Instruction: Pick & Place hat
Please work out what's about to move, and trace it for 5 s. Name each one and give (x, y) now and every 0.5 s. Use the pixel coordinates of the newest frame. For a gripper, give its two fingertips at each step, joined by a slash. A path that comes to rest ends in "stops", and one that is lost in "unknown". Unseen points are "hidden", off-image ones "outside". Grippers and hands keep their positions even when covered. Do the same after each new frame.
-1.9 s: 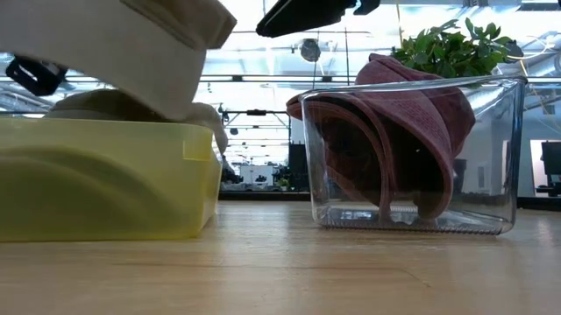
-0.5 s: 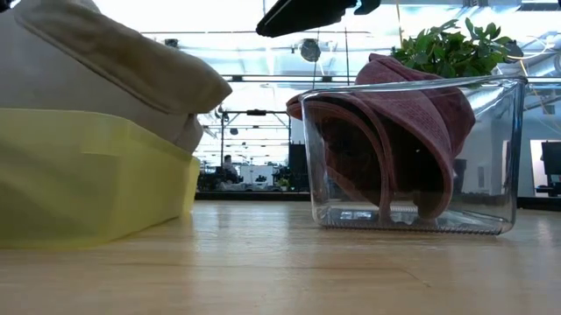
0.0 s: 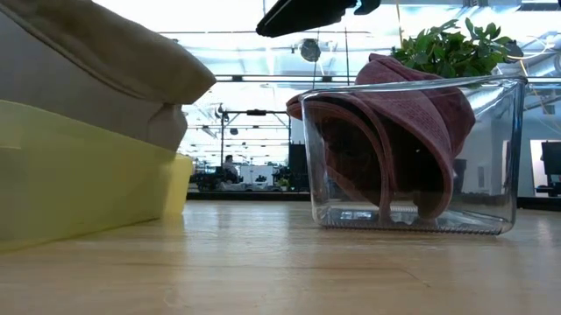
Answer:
beige cap: (73, 82) (72, 93) (72, 93) (72, 94) (72, 97) (70, 108) (70, 116) (72, 107) stops
robot's left gripper: outside outside (18, 44)/outside outside outside (64, 29)/(63, 28) (75, 106)/(72, 105) outside outside outside (109, 7)/(109, 7)
robot's right gripper: (260, 37)/(255, 36) (260, 37)/(255, 36) (253, 15)/(246, 18) (249, 5)/(244, 12) outside outside outside outside outside (399, 17)/(399, 17) (412, 51)/(412, 51)

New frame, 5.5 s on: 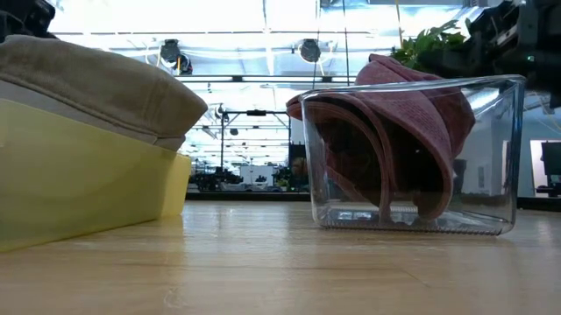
robot's left gripper: (120, 67)/(120, 67) (127, 61)/(127, 61) (134, 91)/(134, 91) (135, 88)/(135, 88) (135, 83)/(135, 83) (135, 78)/(135, 78) (132, 74)/(132, 74) stops
robot's right gripper: (417, 75)/(417, 75) (412, 92)/(412, 92) (410, 100)/(410, 100) (422, 71)/(422, 71) (445, 53)/(445, 53) (434, 101)/(434, 101) (441, 95)/(441, 95) (440, 83)/(440, 83) stops

